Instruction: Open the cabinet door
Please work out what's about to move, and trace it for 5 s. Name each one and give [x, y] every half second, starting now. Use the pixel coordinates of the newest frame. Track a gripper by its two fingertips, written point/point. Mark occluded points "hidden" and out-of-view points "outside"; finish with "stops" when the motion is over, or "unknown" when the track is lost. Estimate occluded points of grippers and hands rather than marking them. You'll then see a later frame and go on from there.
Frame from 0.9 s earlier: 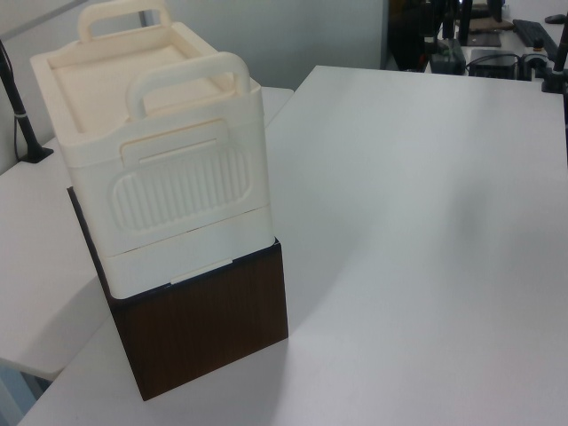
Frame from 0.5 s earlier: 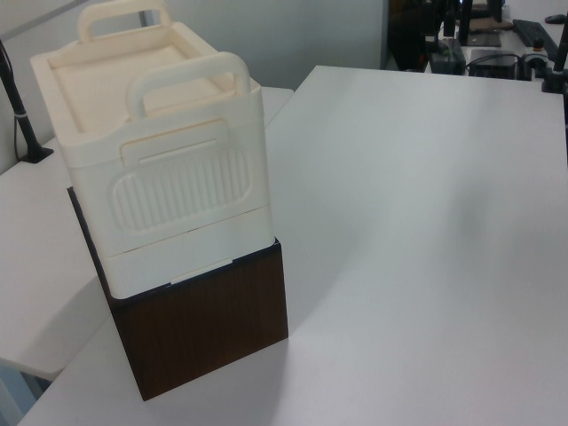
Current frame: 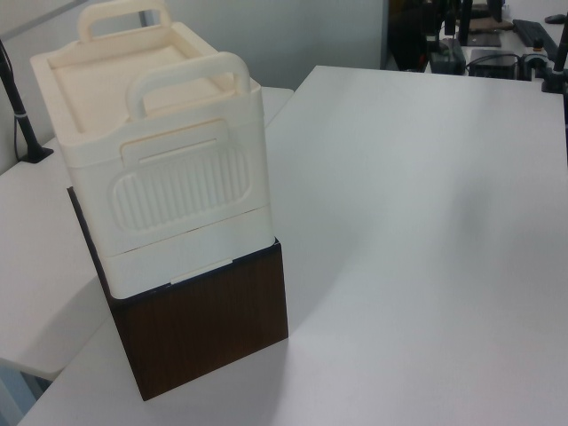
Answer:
gripper: [454, 33]/[438, 50] [456, 30]/[439, 49] [454, 31]/[438, 50] [454, 31]/[438, 50] [454, 32]/[438, 51] [453, 32]/[437, 51] [432, 43]/[418, 63] [393, 77]/[382, 95] [360, 105]/[360, 122] [316, 142]/[321, 159] [272, 153]/[275, 170]

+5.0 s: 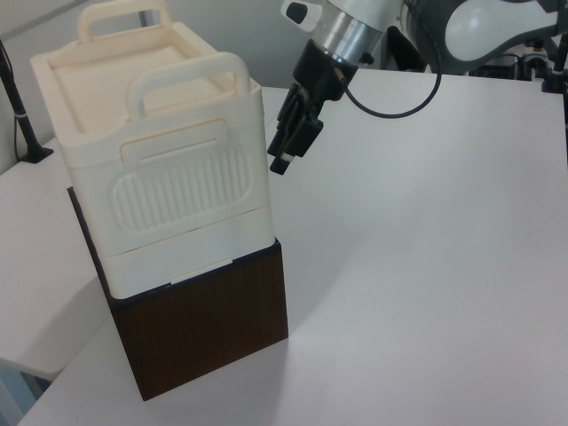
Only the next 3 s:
cream plastic cabinet door: hidden hidden hidden hidden [255, 121] [271, 98] [265, 88]
gripper: [273, 153]/[275, 170] [263, 141]/[263, 156] [261, 152]/[261, 158] [263, 153]/[263, 158] [313, 130]/[312, 134] [379, 76]/[370, 93] [409, 50]/[392, 68]

